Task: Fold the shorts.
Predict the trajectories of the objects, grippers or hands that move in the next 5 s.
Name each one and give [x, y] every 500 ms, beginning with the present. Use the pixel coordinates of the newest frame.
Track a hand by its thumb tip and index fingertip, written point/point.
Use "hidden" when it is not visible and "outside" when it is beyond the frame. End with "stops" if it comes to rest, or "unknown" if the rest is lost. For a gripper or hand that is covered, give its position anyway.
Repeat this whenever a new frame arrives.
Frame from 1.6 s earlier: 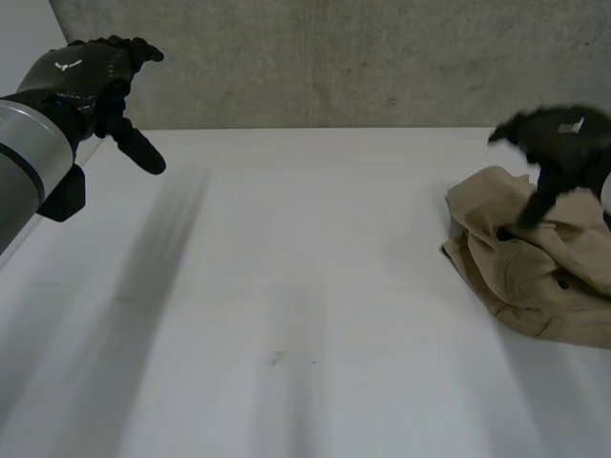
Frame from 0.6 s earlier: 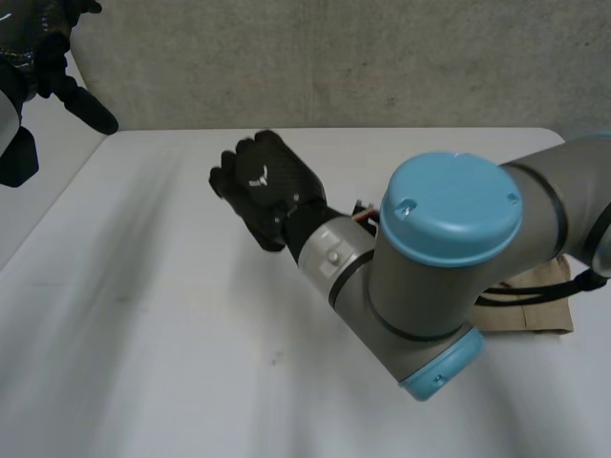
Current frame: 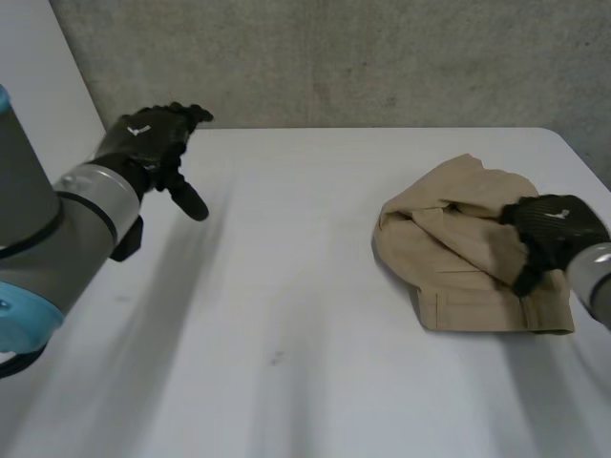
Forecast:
khaki shorts: [474, 251] [422, 253] [371, 255] [320, 258] [361, 260] [367, 260] [301, 202] [253, 242] [251, 242] [191, 229] [118, 215]
left robot hand: [202, 216]/[211, 118] [181, 206]/[185, 107] [159, 197]/[159, 96] [137, 188]/[133, 85] [222, 296]/[241, 193] [327, 315]/[356, 222] [176, 134]/[159, 107] [175, 93]/[159, 23] [143, 231]/[135, 182] [101, 196]/[94, 169] [145, 119]/[135, 83]
right robot hand: [519, 291]/[501, 219] [431, 284]/[411, 217] [342, 278]/[320, 215] [254, 271]/[229, 214] [387, 244]/[368, 155] [437, 308]/[414, 222] [438, 307]/[417, 220] [442, 310]/[422, 225] [455, 310]/[434, 226] [454, 316]/[431, 233] [462, 317]/[439, 234]

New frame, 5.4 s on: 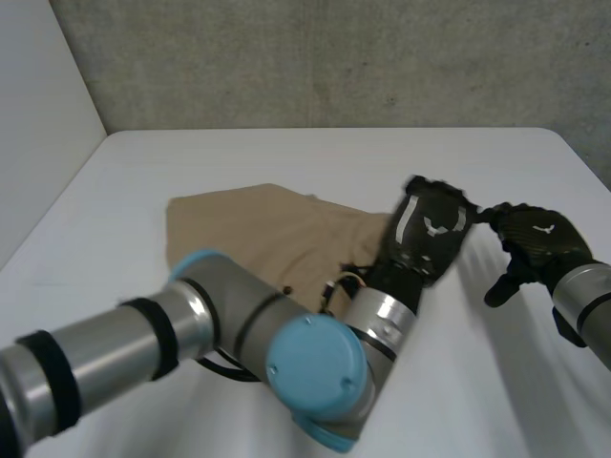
khaki shorts: [284, 253] [296, 270] [296, 270] [310, 262] [333, 249] [343, 244] [343, 238] [343, 231] [322, 239] [296, 250] [307, 267]
left robot hand: [428, 250]/[436, 203] [360, 205]/[345, 94] [343, 221]/[315, 109] [299, 228]/[281, 123] [238, 229]/[243, 137] [198, 256]/[213, 190] [203, 265]/[217, 216] [211, 248]/[220, 223] [184, 181]/[189, 162] [149, 102]/[150, 84] [203, 138]/[204, 67]
right robot hand: [490, 302]/[475, 218] [501, 288]/[490, 206] [415, 243]/[413, 201] [407, 246]/[402, 202] [453, 280]/[435, 209] [431, 316]/[410, 252] [430, 294]/[417, 258] [438, 248]/[428, 222] [444, 197]/[435, 170] [449, 144]/[442, 116] [418, 176]/[406, 107]

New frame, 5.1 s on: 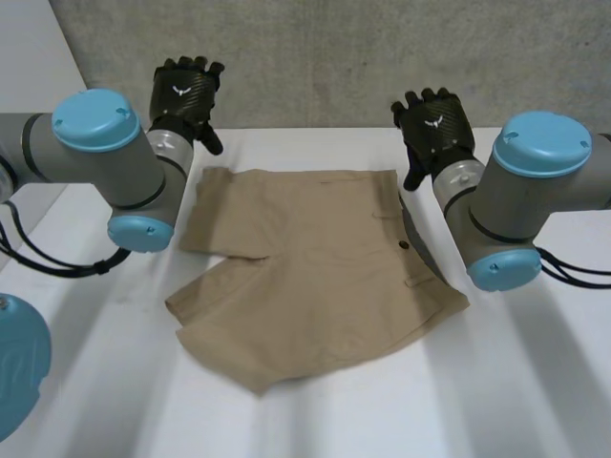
khaki shorts: [311, 270] [311, 270] [310, 269] [307, 265] [305, 259] [303, 252] [300, 270] [301, 265] [302, 257] [299, 248] [294, 251]
left robot hand: [218, 151]/[220, 67] [219, 322]/[231, 242] [237, 392]/[252, 330] [248, 376]/[253, 327] [238, 340]/[235, 306] [203, 306]/[207, 273] [172, 330]/[194, 275] [220, 383]/[232, 330] [215, 345]/[221, 305] [183, 297]/[188, 271] [160, 286]/[171, 261]
right robot hand: [410, 186]/[396, 108] [459, 305]/[425, 252] [456, 311]/[431, 278] [451, 298]/[438, 279] [448, 293]/[437, 274] [431, 284]/[421, 264] [446, 294]/[432, 275] [432, 293]/[424, 274] [433, 296]/[424, 276] [438, 296]/[427, 275] [430, 318]/[415, 283]

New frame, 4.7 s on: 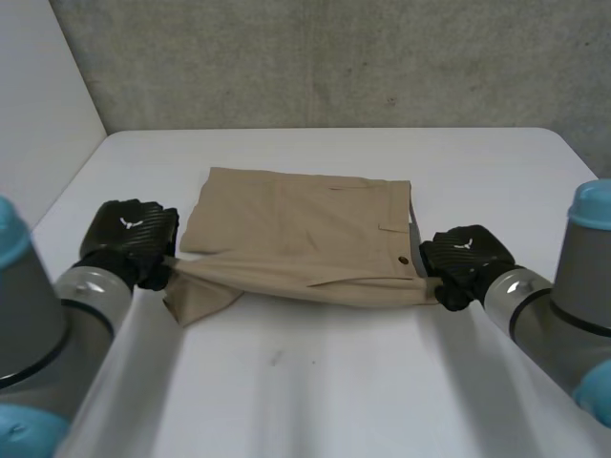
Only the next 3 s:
khaki shorts: [297, 243] [293, 256] [288, 265] [285, 259] [312, 316] [322, 275] [329, 262]
left robot hand: [163, 281]/[171, 255] [158, 290]/[171, 264] [156, 293]/[172, 268] [163, 280]/[177, 256] [166, 393]/[186, 369] [205, 228]/[221, 203] [235, 202]/[259, 144]
right robot hand: [441, 295]/[430, 274] [423, 334]/[405, 290] [403, 360]/[384, 306] [390, 328]/[379, 306] [481, 383]/[453, 365] [444, 250]/[427, 224] [438, 209]/[423, 147]

